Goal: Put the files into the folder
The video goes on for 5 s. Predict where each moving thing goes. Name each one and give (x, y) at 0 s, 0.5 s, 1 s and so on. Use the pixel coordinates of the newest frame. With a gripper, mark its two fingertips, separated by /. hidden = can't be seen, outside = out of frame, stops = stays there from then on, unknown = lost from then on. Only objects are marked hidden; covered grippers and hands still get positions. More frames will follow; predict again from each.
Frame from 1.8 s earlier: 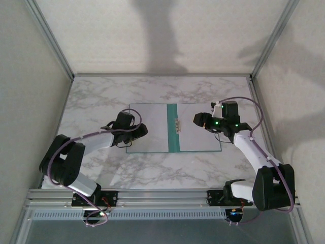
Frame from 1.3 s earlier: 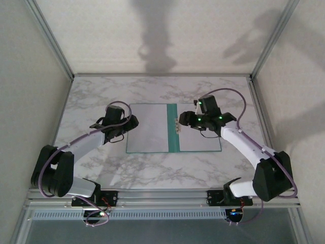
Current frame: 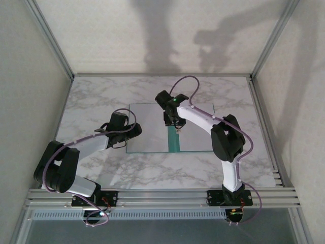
robot's right gripper: (171, 123)/(179, 123) (174, 124)/(179, 124) (174, 124)/(178, 124) (174, 124)/(178, 124) (175, 124)/(177, 124) (176, 124)/(177, 124) (177, 125)/(177, 125) (177, 127)/(178, 127) stops

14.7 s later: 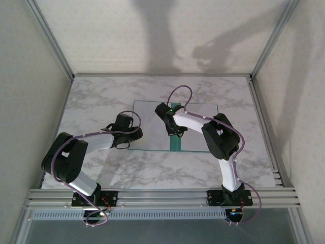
robot's right gripper: (179, 131)/(179, 131) (178, 127)/(180, 127) (173, 120)/(180, 119) (177, 126)/(182, 125) (177, 125)/(182, 124) (177, 124)/(182, 123) (178, 123)/(181, 123) (179, 123)/(181, 123) (182, 125)/(182, 124) (183, 127)/(183, 127) (182, 128)/(182, 128)

